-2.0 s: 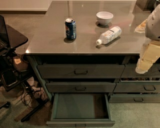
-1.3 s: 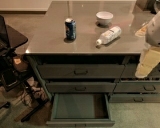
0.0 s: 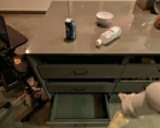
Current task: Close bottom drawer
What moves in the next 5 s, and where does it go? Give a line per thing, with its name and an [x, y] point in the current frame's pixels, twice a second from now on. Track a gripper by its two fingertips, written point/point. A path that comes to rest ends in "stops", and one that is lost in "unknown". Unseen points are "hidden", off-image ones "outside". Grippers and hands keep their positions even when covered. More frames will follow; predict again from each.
robot gripper: [109, 127]/[120, 95] [108, 127]/[118, 103] [106, 127]/[116, 111] [113, 127]/[122, 121] outside outside outside outside outside outside [86, 127]/[96, 127]

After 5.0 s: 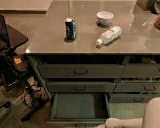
gray-green drawer with black handle: [81, 110] [81, 108] [81, 106] [81, 105] [81, 103] stops
robot gripper: [86, 127]/[96, 127] [84, 127]/[94, 124] [82, 127]/[92, 120] [79, 126]/[90, 114] [76, 121]/[86, 104] [77, 121]/[88, 105] [80, 122]/[93, 106] [80, 122]/[93, 106] [77, 120]/[89, 105] [77, 121]/[89, 106] [79, 125]/[93, 107]

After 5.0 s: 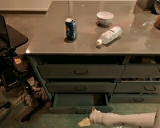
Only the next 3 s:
gray-green drawer with black handle: [81, 103] [81, 103] [81, 103] [81, 103] [81, 102] [81, 100] [81, 98]
robot gripper: [79, 125]/[93, 107] [79, 125]/[93, 109] [80, 126]/[94, 112] [80, 123]/[94, 112] [79, 120]/[92, 110] [78, 117]/[91, 107] [77, 114]/[89, 104]

